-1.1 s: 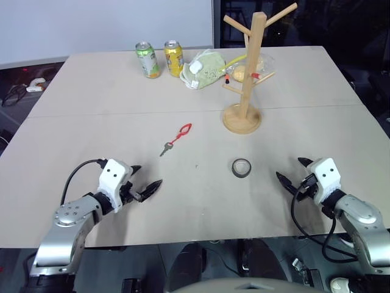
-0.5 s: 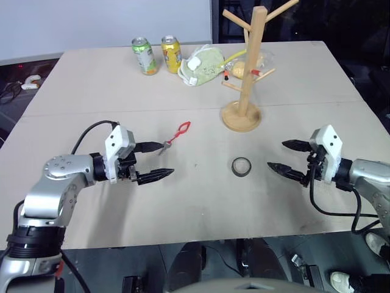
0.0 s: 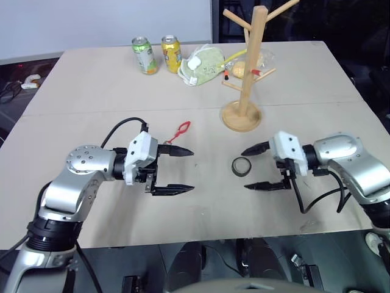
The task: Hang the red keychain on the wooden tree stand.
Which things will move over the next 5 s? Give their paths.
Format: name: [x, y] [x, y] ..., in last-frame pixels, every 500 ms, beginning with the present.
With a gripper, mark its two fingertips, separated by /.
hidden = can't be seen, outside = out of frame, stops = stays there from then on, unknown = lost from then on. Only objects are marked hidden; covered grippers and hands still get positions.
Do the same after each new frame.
red keychain with key: [176, 139] [176, 139] [176, 139] [176, 139] hidden hidden [176, 139] [177, 138] [181, 136] [188, 134] [213, 110]
black tape roll: [241, 167] [241, 167] [241, 167] [278, 144] [305, 134] [321, 129] hidden [325, 130] stops
left gripper: [194, 154]/[195, 187] [201, 148]/[203, 183] [204, 148]/[207, 182] [221, 135]/[224, 172] [232, 132]/[236, 168] [227, 129]/[232, 162] [185, 125]/[199, 148] [170, 130]/[190, 141] [183, 130]/[191, 137] [191, 132]/[193, 134] [213, 109]/[215, 112]
right gripper: [241, 154]/[244, 186] [239, 164]/[244, 193] [238, 172]/[238, 177] [273, 146]/[272, 151] [297, 134]/[292, 139] [302, 126]/[293, 134] [268, 118]/[257, 143] [252, 119]/[242, 145] [253, 120]/[243, 146] [256, 123]/[244, 150] [276, 103]/[256, 127]

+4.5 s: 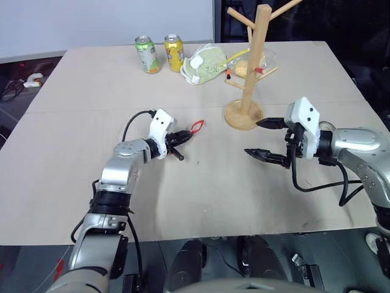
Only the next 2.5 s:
red keychain with key: [188, 134] [213, 110] [238, 86] [253, 78] [257, 84] [262, 85]
left gripper: [191, 132]/[193, 134] [213, 109]/[215, 112] [236, 87]/[237, 90] [244, 73]/[248, 82] [234, 66]/[245, 89] [216, 63]/[233, 90]
right gripper: [256, 123]/[244, 150] [276, 103]/[256, 127] [297, 83]/[267, 105] [306, 76]/[273, 97] [306, 79]/[273, 99] [304, 84]/[274, 104]

